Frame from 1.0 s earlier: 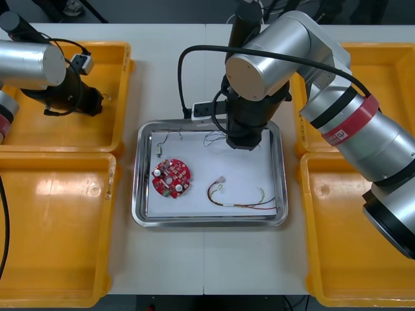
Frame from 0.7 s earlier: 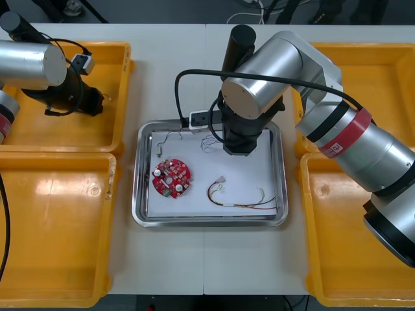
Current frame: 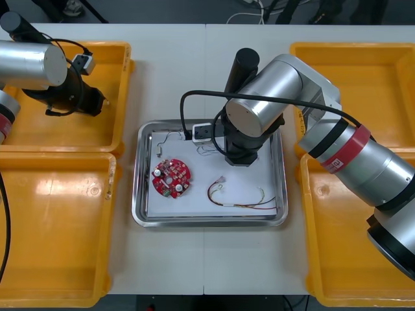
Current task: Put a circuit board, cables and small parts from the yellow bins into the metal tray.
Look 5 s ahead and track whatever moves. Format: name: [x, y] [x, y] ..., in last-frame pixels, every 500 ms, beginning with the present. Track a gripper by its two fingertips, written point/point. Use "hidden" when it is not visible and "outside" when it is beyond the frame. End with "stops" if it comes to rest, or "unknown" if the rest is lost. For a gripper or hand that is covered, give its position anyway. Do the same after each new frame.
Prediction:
short wire with white connector: [99, 104] [89, 108] [72, 97] [73, 94] hidden hidden hidden hidden hidden hidden hidden
robot's left gripper: [94, 108]/[90, 108] [85, 113]/[81, 113] [66, 101]/[61, 100] [59, 103]/[54, 101] [95, 100]/[90, 99] [134, 117]/[129, 116] [156, 135]/[151, 135] [170, 140]/[166, 139] [168, 145]/[163, 144] [178, 143]/[158, 141] [179, 143]/[159, 141]
robot's right gripper: [232, 151]/[232, 149] [233, 158]/[232, 140] [246, 157]/[246, 139] [261, 129]/[263, 110] [306, 92]/[314, 74] [340, 92]/[359, 79] [367, 119]/[391, 114] [398, 143]/outside [393, 156]/outside [389, 166]/[413, 168] [388, 171]/[412, 174]

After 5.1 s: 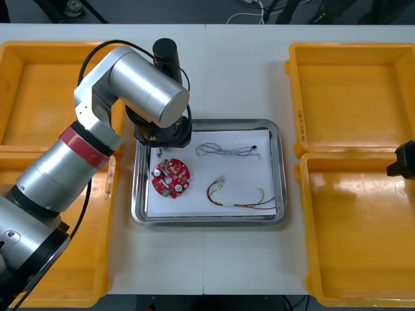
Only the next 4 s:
robot's left gripper: [179, 142]/[159, 141] [170, 134]/[149, 134] [146, 108]/[123, 110] [104, 103]/[81, 102] [66, 121]/[42, 122] [36, 145]/[11, 142] [17, 166]/outside [14, 177]/outside [14, 179]/outside

